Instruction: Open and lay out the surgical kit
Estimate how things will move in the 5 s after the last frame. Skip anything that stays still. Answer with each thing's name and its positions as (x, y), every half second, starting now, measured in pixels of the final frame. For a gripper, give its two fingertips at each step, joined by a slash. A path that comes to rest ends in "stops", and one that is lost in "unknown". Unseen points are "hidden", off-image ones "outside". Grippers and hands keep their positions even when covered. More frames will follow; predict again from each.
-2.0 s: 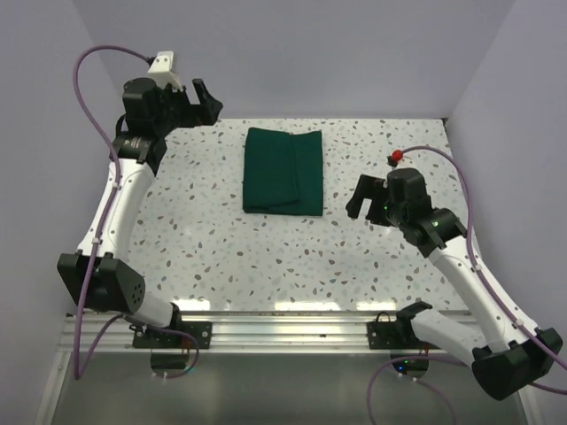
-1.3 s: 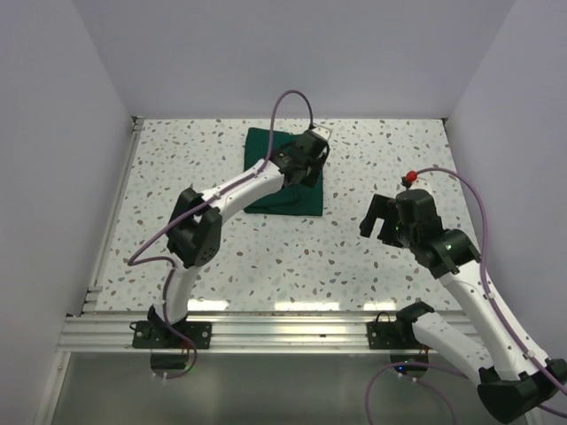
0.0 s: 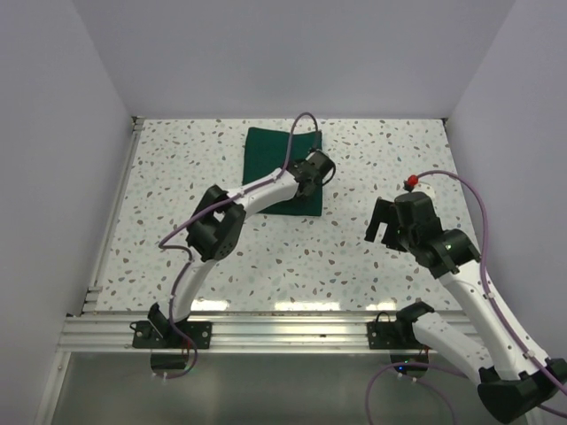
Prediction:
green surgical cloth: (283, 173) (266, 172) (258, 173) (257, 173) (260, 173) (285, 174) stops
robot's left gripper: (289, 193)/(289, 193) (196, 153)/(223, 150) (192, 205)/(221, 202) (197, 208)/(224, 204) (198, 207)/(220, 203) (196, 203)/(218, 199) (200, 191)/(223, 188) (196, 201)/(219, 197) (193, 207)/(217, 202) stops
robot's right gripper: (368, 230)/(400, 238) (338, 198)/(369, 202) (248, 183)/(275, 179) (273, 204)/(274, 204) (317, 186)/(317, 186) (381, 205)/(410, 209) (359, 145)/(372, 149) (367, 154)/(381, 159) (372, 155)/(381, 160) (373, 156)/(373, 156) (377, 160)/(377, 160)

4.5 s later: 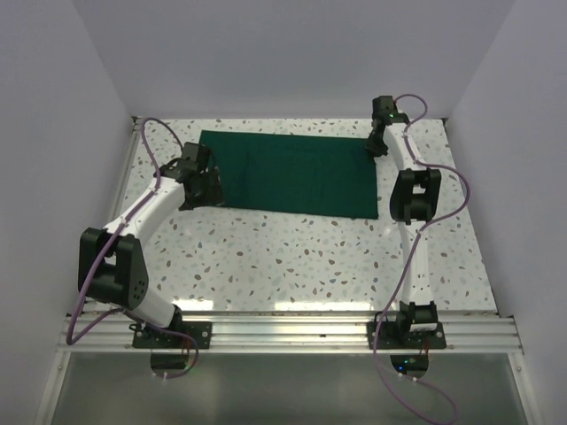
robot's left gripper: (194, 208)/(217, 204) (194, 208)/(217, 205) (198, 206)/(220, 203) (197, 207)/(220, 203) (196, 211)/(219, 208) (195, 212)/(218, 209) (196, 213)/(219, 210) (199, 201)/(222, 198) (200, 195)/(223, 192) stops
robot's right gripper: (373, 156)/(374, 156) (376, 159)/(376, 159) (380, 157)/(380, 157) (377, 164)/(383, 166) (378, 166)/(383, 168) (377, 170)/(379, 171) (379, 171)/(379, 171) (380, 163)/(380, 163) (363, 171)/(363, 171) (331, 186)/(351, 189) (350, 171)/(370, 175)

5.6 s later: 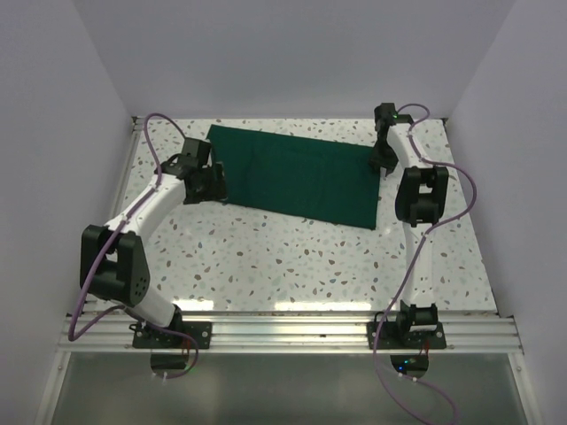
green surgical cloth: (291, 176) (291, 176) (291, 177) (289, 177) (281, 177) (278, 180) (278, 186) (278, 192) stops
robot's left gripper: (200, 201)/(223, 198) (200, 201)/(222, 198) (201, 200)/(223, 197) (203, 198)/(225, 195) (203, 195)/(226, 192) (207, 187)/(229, 183) (209, 187)/(230, 183) (207, 195)/(229, 192) (206, 197)/(227, 194) stops
robot's right gripper: (376, 172)/(386, 175) (378, 172)/(378, 172) (380, 172)/(380, 172) (375, 167)/(375, 167) (328, 182)/(328, 182) (289, 226)/(309, 223) (269, 191)/(293, 187) (262, 221)/(282, 215) (266, 219)/(283, 214) (265, 202)/(281, 198) (271, 212)/(284, 208)

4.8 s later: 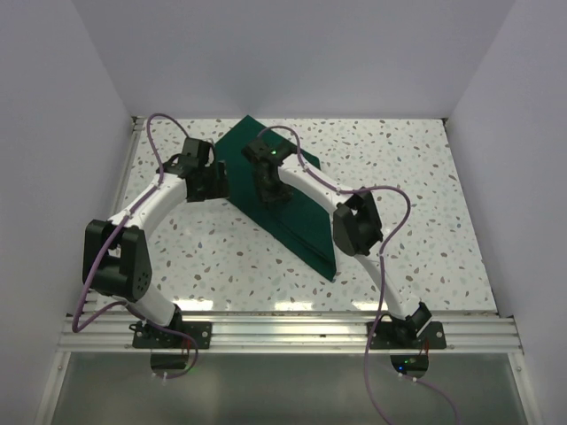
green surgical cloth: (278, 193) (278, 193) (278, 193) (280, 192) (291, 195) (292, 195) (292, 193) (291, 193) (291, 202) (270, 232) (267, 236)
robot's left gripper: (205, 199)/(226, 196) (205, 200)/(226, 197) (205, 200)/(226, 197) (206, 196)/(227, 194) (247, 197)/(266, 198) (279, 222)/(294, 225) (293, 223)/(298, 224) (302, 221)/(302, 221) (308, 257)/(308, 257) (300, 334)/(337, 330) (284, 236)/(318, 230)
robot's right gripper: (269, 207)/(282, 203) (275, 211)/(279, 210) (279, 209)/(279, 209) (338, 182)/(338, 182) (380, 191)/(408, 193) (383, 196)/(413, 201) (387, 203)/(417, 208) (391, 205)/(422, 211) (372, 215)/(401, 220) (354, 217)/(384, 221) (361, 216)/(391, 223)

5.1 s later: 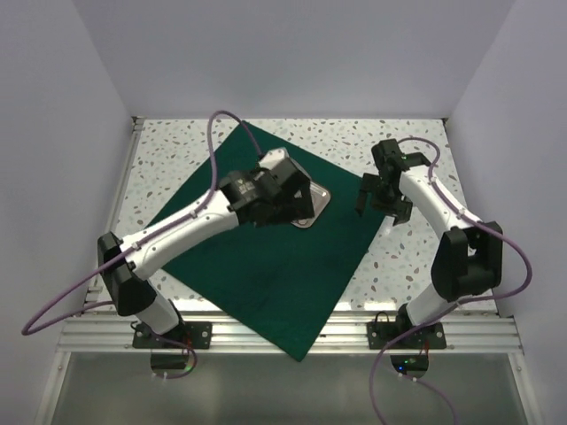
green surgical cloth: (267, 236) (267, 236) (268, 236) (274, 231) (281, 221) stops
steel instrument tray: (289, 194) (289, 194) (289, 194) (287, 189) (276, 180) stops
steel tweezers: hidden (278, 189) (278, 189) (277, 187) (266, 181) (265, 181) (265, 181) (265, 181) (265, 181) hidden hidden
robot's left gripper: (275, 220)/(308, 214) (243, 183)/(273, 182) (232, 181)/(260, 179) (240, 165)/(267, 162) (233, 170)/(260, 167) (220, 160)/(248, 157) (222, 166)/(249, 163) (235, 163)/(255, 161) (264, 182)/(270, 182) (263, 193)/(270, 194) (265, 193)/(274, 193)
robot's right gripper: (363, 216)/(393, 223) (368, 213)/(390, 220) (374, 209)/(382, 211) (372, 188)/(372, 188) (345, 147)/(347, 149) (365, 152)/(365, 152) (366, 166)/(377, 174) (354, 139)/(368, 147) (359, 162)/(375, 169) (364, 171)/(381, 177) (365, 172)/(382, 179)

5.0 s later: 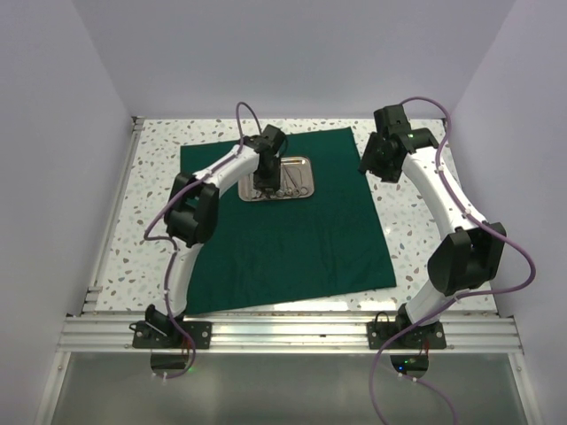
steel tweezers: hidden hidden (269, 178) (271, 171) (265, 217) (273, 251) (280, 260) stops
robot's left gripper: (266, 192)/(275, 192) (269, 194)/(270, 194) (275, 190)/(275, 190) (276, 174)/(276, 174) (258, 246)/(258, 246) (263, 259)/(289, 252) (281, 176)/(301, 175) (267, 185)/(280, 187) (271, 181)/(282, 184) (277, 181)/(277, 181) (268, 178)/(268, 178)
robot's right gripper: (365, 173)/(382, 179) (366, 174)/(383, 179) (366, 176)/(382, 181) (366, 176)/(383, 182) (365, 172)/(382, 177) (363, 185)/(381, 190) (359, 176)/(378, 182) (367, 185)/(386, 192) (368, 187)/(387, 193) (370, 187)/(390, 193) (373, 184)/(393, 191)

